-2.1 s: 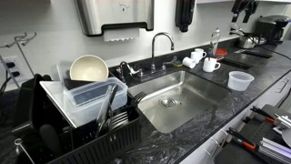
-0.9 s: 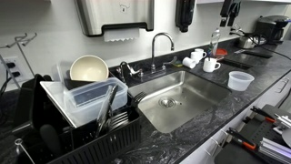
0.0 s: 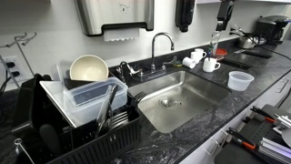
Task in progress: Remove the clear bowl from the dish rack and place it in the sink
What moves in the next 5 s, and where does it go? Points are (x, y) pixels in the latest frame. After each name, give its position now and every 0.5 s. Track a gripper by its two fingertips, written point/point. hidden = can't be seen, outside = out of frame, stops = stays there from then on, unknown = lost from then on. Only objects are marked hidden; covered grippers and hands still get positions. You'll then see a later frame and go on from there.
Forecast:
gripper: (222, 30)/(219, 31) (200, 42)/(199, 45) (197, 42)/(196, 46) (195, 43)/(195, 47) (173, 54)/(171, 59) (153, 55)/(148, 63) (152, 55)/(148, 62) (143, 57)/(136, 65) (129, 72)/(118, 83) (121, 74)/(111, 86) (118, 77)/(110, 89)

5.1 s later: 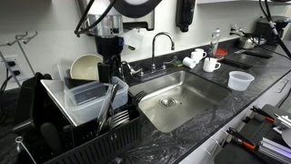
clear rectangular plastic bowl: (95, 98) (96, 99) (96, 100) (95, 99) (94, 96) (90, 88) (86, 74) (98, 59) (122, 63) (147, 67) (166, 70)
gripper: (116, 78)/(110, 90) (112, 83)/(108, 96) (110, 84)/(109, 90) (108, 81)/(108, 83) (109, 78)/(109, 80) (109, 72)/(109, 73) (107, 57)/(106, 59) (121, 45)/(120, 46) (152, 42)/(151, 43) (180, 51)/(178, 52) (188, 64)/(186, 65)

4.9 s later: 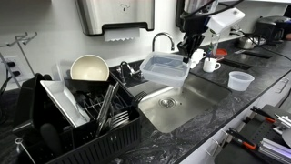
clear rectangular plastic bowl: (165, 69) (167, 72) (169, 74) (170, 79) (170, 88) (170, 98) (168, 104) (165, 105) (163, 108) stops
gripper: (187, 61)/(185, 62) (188, 64)/(186, 65) (188, 67)/(186, 67) (192, 76)/(190, 77) (190, 86)/(189, 86) (189, 96)/(187, 97) (186, 101)/(185, 102) (182, 100)/(181, 101) (179, 103)/(178, 104) (176, 100)/(174, 101) (176, 94)/(168, 98)

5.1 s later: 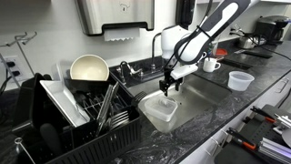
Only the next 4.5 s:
gripper: (176, 91)/(167, 96) (181, 90)/(169, 97) (187, 79)/(175, 86) (189, 78)/(177, 85) stops

